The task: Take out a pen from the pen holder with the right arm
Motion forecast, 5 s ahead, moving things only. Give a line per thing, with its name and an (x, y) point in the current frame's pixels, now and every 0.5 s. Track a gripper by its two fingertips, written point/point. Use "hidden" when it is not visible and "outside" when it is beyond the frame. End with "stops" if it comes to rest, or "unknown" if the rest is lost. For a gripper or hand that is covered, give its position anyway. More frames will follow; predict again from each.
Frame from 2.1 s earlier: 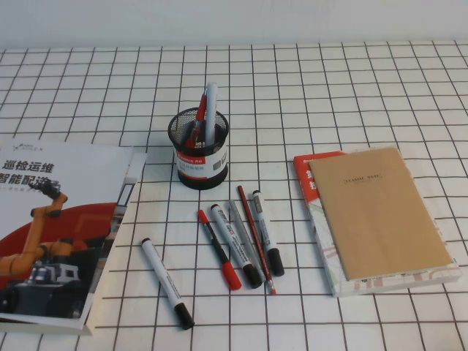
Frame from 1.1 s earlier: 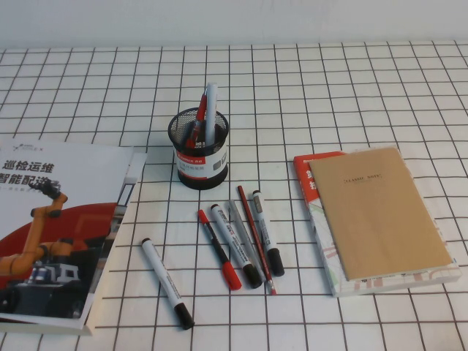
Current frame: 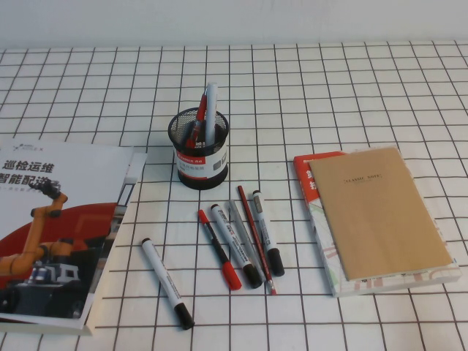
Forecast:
white paint marker: (210, 127) (210, 127) (210, 127) (210, 127) (210, 127) (210, 127) (210, 127) (210, 127) (208, 124) (208, 120) (209, 114)
black mesh pen holder: (200, 148) (200, 148) (200, 148) (200, 148) (200, 148) (200, 148) (200, 148) (200, 148) (196, 144) (198, 141) (204, 139)
red ballpoint pen: (196, 128) (196, 128) (196, 128) (196, 128) (196, 128) (196, 128) (196, 128) (196, 127) (198, 124) (202, 121) (207, 119)
black robot gripper: outside outside outside (337, 180)/(339, 146) (225, 162)/(241, 123) (199, 142)/(211, 101) (187, 131)/(198, 97) (193, 125)/(203, 94) (189, 126)/(205, 95) (186, 123)/(203, 94) (183, 116)/(200, 89)

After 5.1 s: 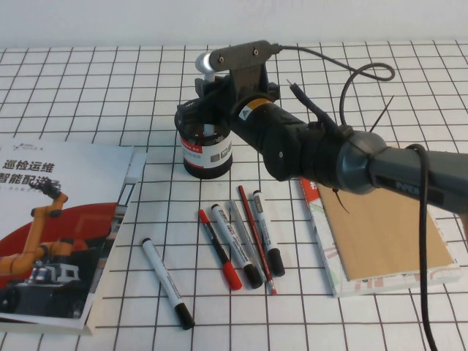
white paint marker: (209, 113) (215, 147) (219, 190) (215, 253) (207, 252) stops
black robot gripper: (183, 115)/(199, 88) (183, 120)/(201, 96) (181, 139)/(200, 125) (172, 200)/(190, 218) (164, 203)/(184, 220) (166, 203)/(185, 218) (201, 217)/(220, 236) (288, 252)/(306, 284) (374, 287)/(393, 332) outside outside

